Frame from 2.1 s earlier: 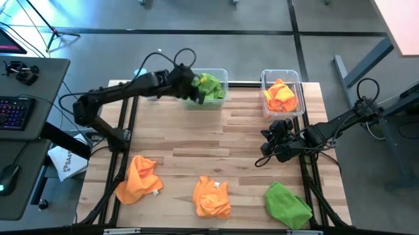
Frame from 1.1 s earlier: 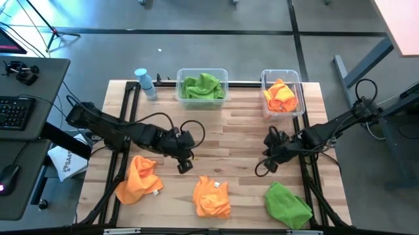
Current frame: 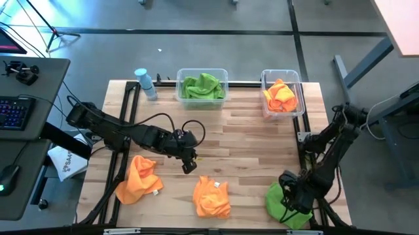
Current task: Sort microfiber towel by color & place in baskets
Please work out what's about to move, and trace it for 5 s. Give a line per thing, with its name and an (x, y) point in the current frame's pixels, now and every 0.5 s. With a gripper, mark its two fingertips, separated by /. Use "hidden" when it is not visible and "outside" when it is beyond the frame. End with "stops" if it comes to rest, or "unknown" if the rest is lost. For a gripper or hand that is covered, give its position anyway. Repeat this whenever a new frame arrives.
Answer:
green microfiber towel: (287, 206) (285, 208) (265, 187) (240, 140) (218, 98) (202, 86) (202, 91) stops
robot's left gripper: (195, 151)/(197, 155) (197, 151)/(198, 155) (198, 151)/(198, 153) (185, 138)/(185, 139) (178, 119)/(178, 120) (177, 117)/(177, 119) (177, 117)/(178, 118) (177, 117)/(178, 118) (177, 117)/(178, 118) (177, 117)/(178, 118) (179, 121)/(179, 122)
robot's right gripper: (287, 196)/(290, 191) (282, 206)/(286, 199) (269, 182)/(270, 181) (247, 138)/(247, 138) (223, 91)/(223, 91) (200, 71)/(201, 71) (200, 90)/(200, 90) (200, 91)/(203, 88) (204, 84)/(208, 80) (216, 93)/(216, 93) (236, 106)/(236, 106)

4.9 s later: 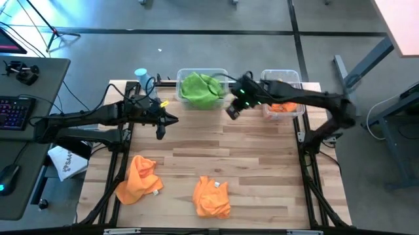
orange microfiber towel: (211, 198) (211, 198) (211, 198) (211, 198) (211, 199) (212, 190) (220, 144) (245, 91) (269, 76) (274, 92) (273, 94)
robot's left gripper: (178, 120)/(178, 121) (189, 132)/(189, 132) (198, 144)/(198, 144) (204, 163)/(206, 166) (202, 184)/(207, 187) (204, 187)/(204, 188) (213, 131)/(213, 131) (238, 80)/(238, 80) (263, 67)/(263, 67) (265, 83)/(265, 83) (266, 85)/(266, 85)
robot's right gripper: (230, 104)/(230, 104) (253, 120)/(253, 120) (261, 129)/(261, 129) (264, 133)/(264, 133) (264, 132)/(264, 132) (264, 133)/(264, 133) (268, 143)/(268, 143) (262, 145)/(262, 145) (261, 138)/(261, 138) (262, 125)/(262, 125) (280, 96)/(281, 94)

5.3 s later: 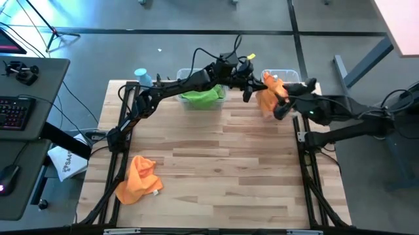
orange microfiber towel: (272, 95) (272, 91) (274, 88) (277, 92) (280, 95) (280, 97) (280, 97) (280, 96) (280, 94) stops
robot's left gripper: (267, 86)/(267, 86) (267, 87)/(267, 87) (264, 81)/(265, 82) (248, 70)/(249, 73) (226, 81)/(227, 84) (203, 90)/(204, 92) (195, 94)/(197, 96) (195, 93)/(197, 95) (195, 93)/(197, 95) (189, 118)/(191, 119) (166, 144)/(166, 144)
robot's right gripper: (275, 93)/(282, 87) (266, 91)/(273, 84) (276, 82)/(276, 82) (288, 86)/(288, 85) (286, 94)/(286, 94) (283, 97)/(283, 97) (278, 98)/(278, 98) (283, 95)/(286, 92) (286, 92)/(290, 88) (274, 100)/(278, 96) (264, 110)/(267, 106)

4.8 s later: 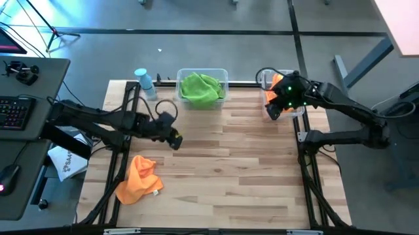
orange microfiber towel: (138, 181) (138, 181) (138, 181) (138, 182) (147, 183) (169, 168) (195, 140) (218, 135) (225, 144) (227, 145) (229, 143)
robot's left gripper: (180, 135)/(181, 135) (146, 154)/(146, 154) (138, 167)/(138, 167) (130, 174)/(136, 175) (151, 179)/(151, 179) (178, 159)/(178, 160) (190, 130)/(190, 130) (217, 125)/(217, 125) (228, 128)/(228, 128) (220, 120)/(220, 120) (224, 122)/(224, 122)
robot's right gripper: (266, 106)/(269, 102) (263, 111)/(267, 107) (263, 113)/(267, 108) (263, 111)/(267, 107) (263, 112)/(267, 107) (261, 117)/(265, 112) (238, 130)/(239, 123) (223, 136)/(223, 129) (222, 127)/(224, 119) (230, 123)/(232, 115) (228, 127)/(228, 119)

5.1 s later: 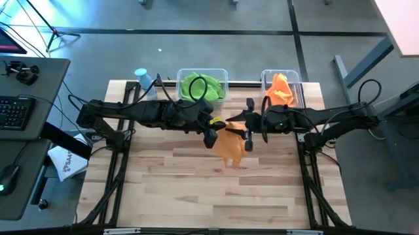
orange microfiber towel: (230, 143) (219, 135) (225, 126) (249, 104) (276, 91) (280, 94) stops
robot's left gripper: (225, 123)/(225, 123) (226, 122)/(226, 122) (214, 110)/(216, 113) (195, 120)/(196, 123) (178, 132)/(178, 134) (175, 135)/(175, 135) (171, 137)/(171, 137) (168, 137)/(168, 137) stops
robot's right gripper: (226, 128)/(226, 121) (222, 130)/(222, 129) (228, 122)/(228, 122) (250, 89)/(250, 89) (282, 70)/(282, 70) (282, 79)/(282, 79) (283, 83)/(283, 83) (286, 84)/(286, 84) (281, 90)/(281, 90) (276, 95)/(277, 95) (279, 91)/(286, 90)

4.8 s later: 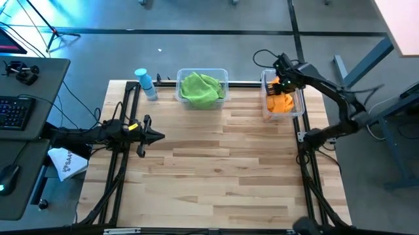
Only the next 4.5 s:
robot's right gripper: (276, 93)/(281, 92) (282, 87)/(289, 86) (274, 87)/(275, 86) (242, 103)/(242, 103) (241, 140)/(241, 140) (251, 139)/(251, 139) (261, 137)/(261, 137) stops

